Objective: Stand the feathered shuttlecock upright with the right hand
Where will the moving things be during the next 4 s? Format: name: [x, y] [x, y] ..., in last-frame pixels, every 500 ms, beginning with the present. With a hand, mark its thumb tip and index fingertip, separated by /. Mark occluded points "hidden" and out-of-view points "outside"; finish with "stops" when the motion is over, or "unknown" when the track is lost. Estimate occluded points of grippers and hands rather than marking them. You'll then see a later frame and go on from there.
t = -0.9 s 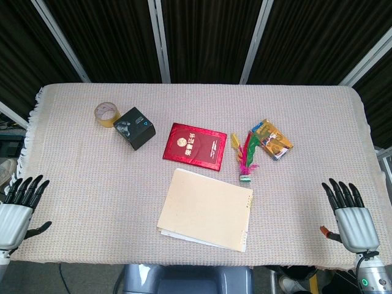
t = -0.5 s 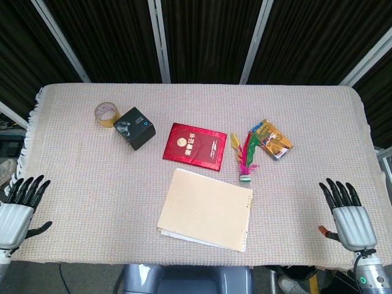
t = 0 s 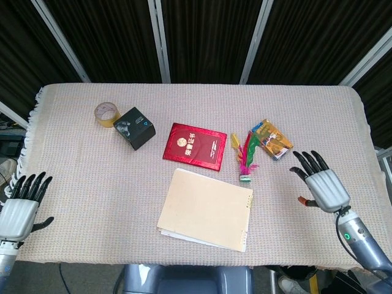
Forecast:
colourful feathered shuttlecock: [246, 157] [246, 157] [246, 157] [246, 157] [250, 160] [255, 165] [264, 164] [275, 160] [275, 160]
left robot hand: [53, 218]/[51, 177] [58, 216]/[57, 176] [60, 216]/[58, 177] [58, 214]/[55, 175] [56, 213]/[54, 176] [57, 214]/[55, 177] [58, 217]/[57, 178] [62, 220]/[64, 181] [63, 220]/[65, 181]
right robot hand: [299, 198]/[290, 169] [285, 170]/[273, 145] [271, 166]/[256, 143] [259, 164]/[243, 143] [261, 165]/[250, 146] [264, 166]/[253, 150] [272, 160]/[263, 146] [296, 153]/[295, 142] [308, 160]/[303, 141]

